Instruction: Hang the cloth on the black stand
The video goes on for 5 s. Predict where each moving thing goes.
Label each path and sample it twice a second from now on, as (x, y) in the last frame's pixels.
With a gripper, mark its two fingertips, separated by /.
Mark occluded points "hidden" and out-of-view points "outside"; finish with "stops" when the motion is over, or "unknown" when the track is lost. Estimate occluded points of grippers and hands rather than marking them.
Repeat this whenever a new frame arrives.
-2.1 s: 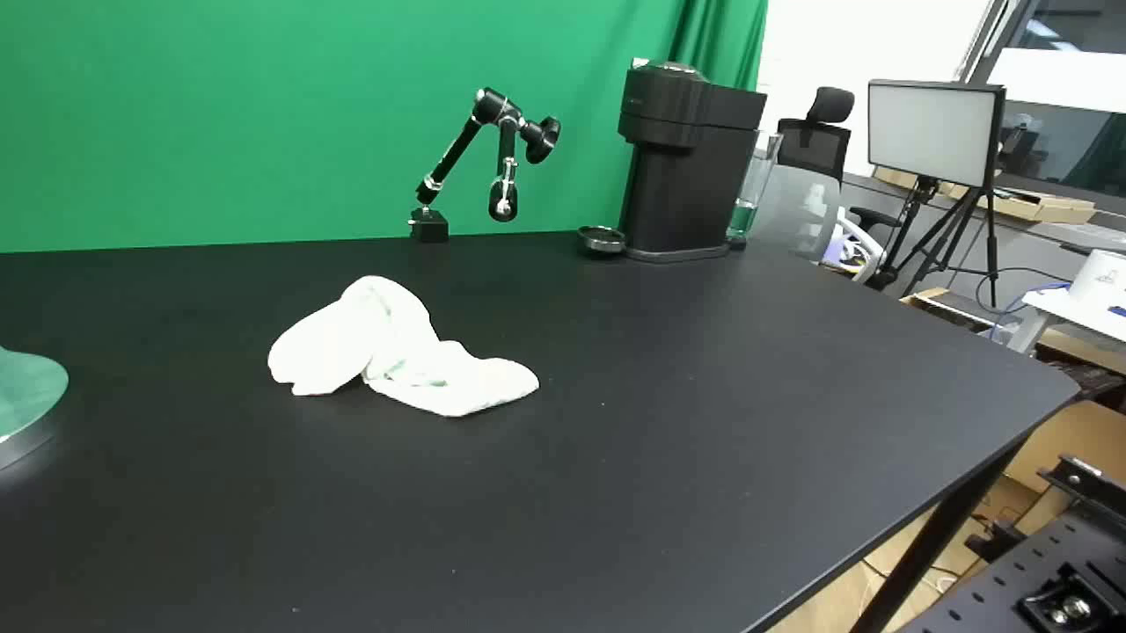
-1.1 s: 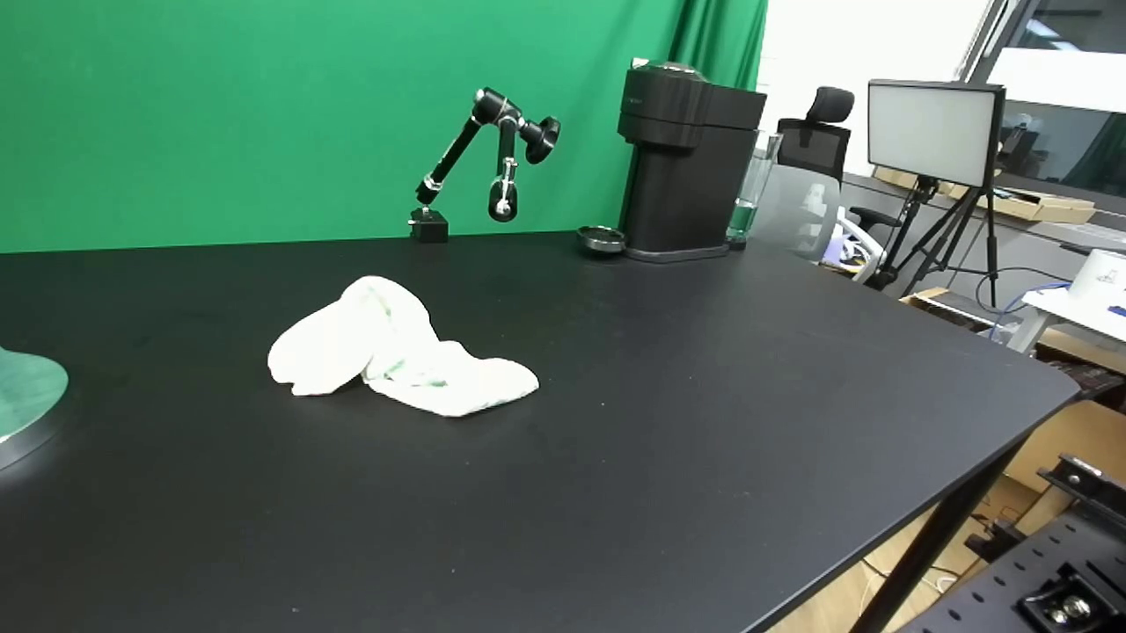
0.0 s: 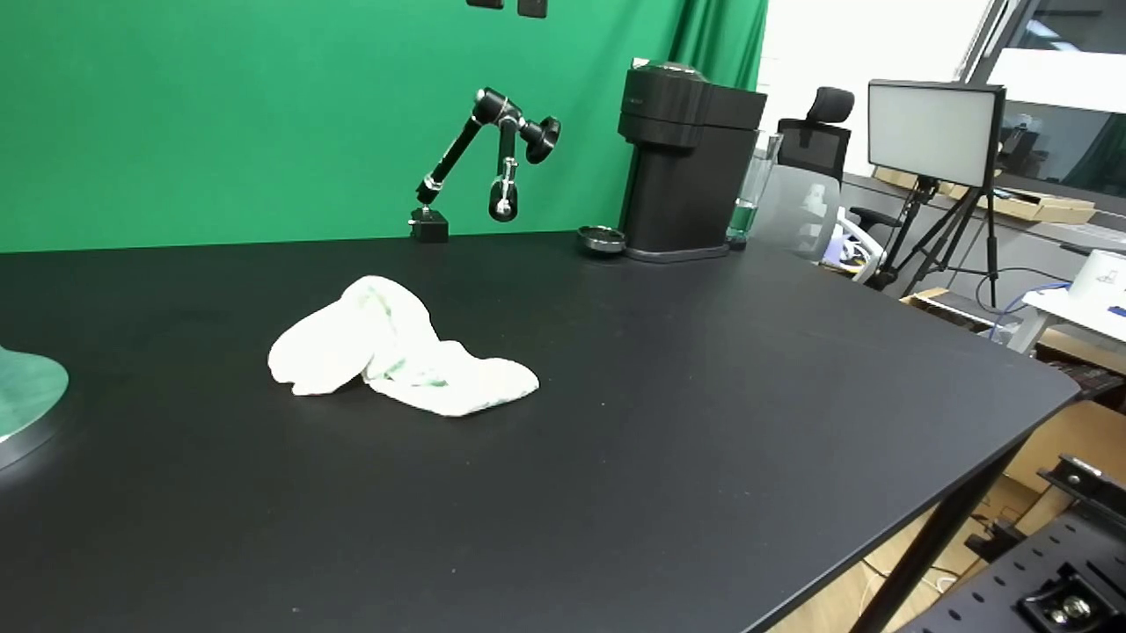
white cloth: (398, 352) (398, 352) (398, 352) (398, 352) (398, 353) (393, 340) (397, 264) (434, 191) (473, 176) (483, 187) (493, 199)
gripper: (527, 13)/(487, 5) (508, 97)/(464, 98) (466, 212)/(418, 244) (424, 252)/(374, 290) (401, 294)/(375, 312) (369, 285)/(368, 286) (393, 175)/(392, 176) (458, 80)/(457, 80) (503, 93)/(502, 93) (526, 117)/(525, 117) (545, 155)/(543, 155)

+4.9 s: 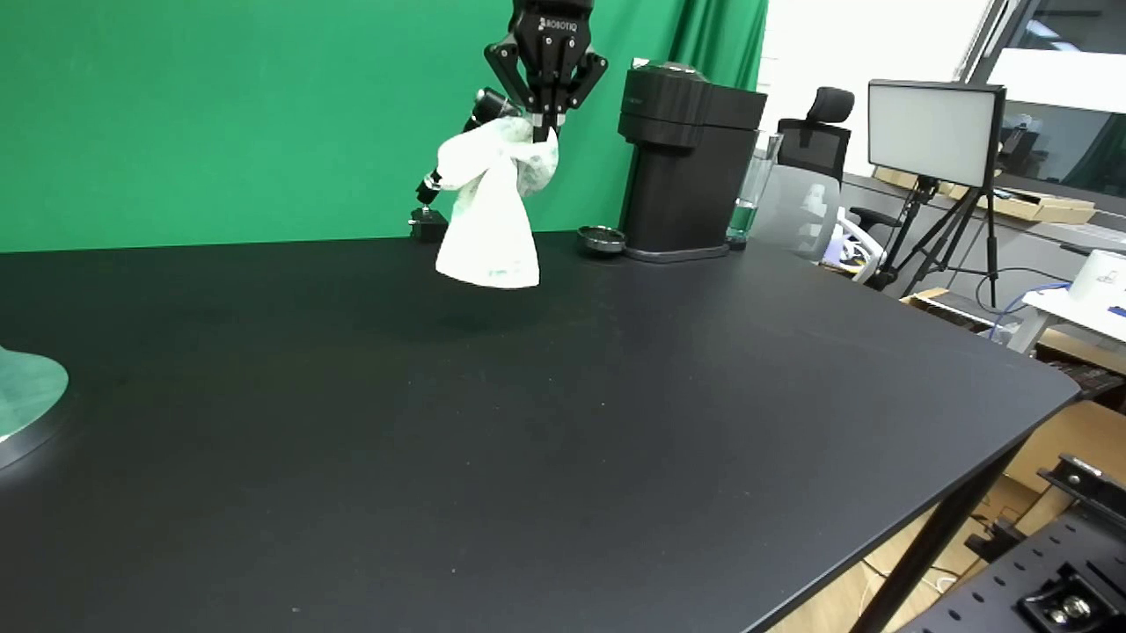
white cloth: (493, 199) (493, 200) (491, 197) (492, 196) (493, 195) (491, 198) (496, 190) (494, 198) (482, 211) (461, 258) (443, 299)
gripper: (544, 151)/(542, 151) (533, 150)/(532, 150) (533, 134)/(531, 134) (550, 141)/(540, 139) (568, 142)/(522, 133) (558, 153)/(536, 149) (566, 175)/(560, 174) (566, 170)/(522, 160) (567, 119)/(492, 98) (562, 131)/(487, 114) (543, 144)/(477, 150)

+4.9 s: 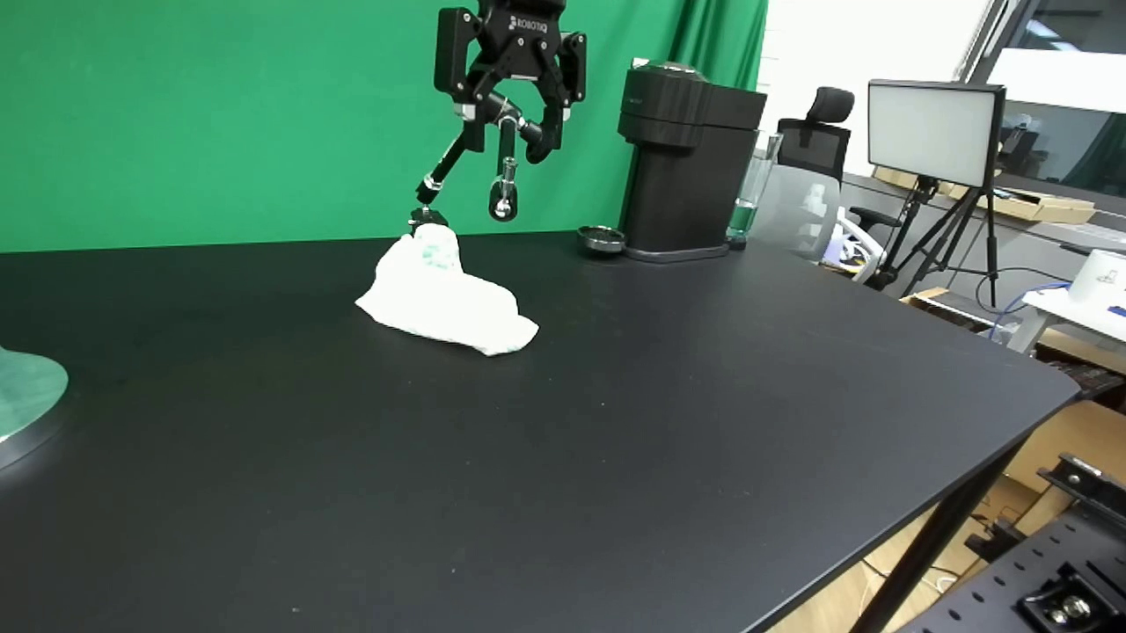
white cloth: (443, 299) (443, 299) (443, 299) (443, 299) (443, 299) (443, 298) (442, 297) (441, 297) (432, 285) (395, 231) (435, 194)
gripper: (547, 147)/(478, 151) (520, 134)/(458, 142) (519, 135)/(458, 142) (510, 122)/(473, 150) (444, 191)/(424, 224) (413, 217)/(398, 254) (409, 240)/(402, 259) (398, 250)/(398, 250) (386, 230)/(385, 230) (366, 134)/(366, 135) (425, 37)/(425, 38)

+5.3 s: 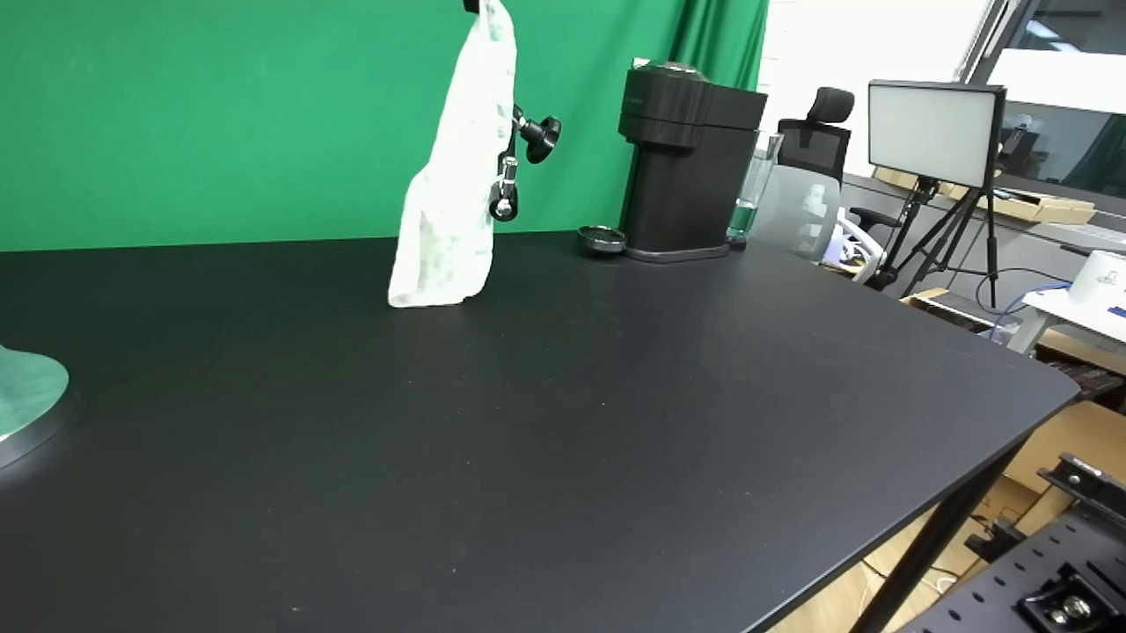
white cloth: (456, 174) (501, 157) (520, 161) (516, 180) (502, 205) (496, 219) (496, 224) (506, 222) (504, 226) (490, 239) (483, 242)
gripper: (475, 9)/(475, 9) (601, 29)/(600, 29) (666, 84)/(665, 84) (621, 96)/(621, 96) (607, 101)/(606, 101) (612, 150)/(611, 151) (615, 198)/(614, 198) (618, 230)/(617, 230) (627, 269)/(616, 270) (613, 240)/(565, 241) (607, 212)/(533, 217)

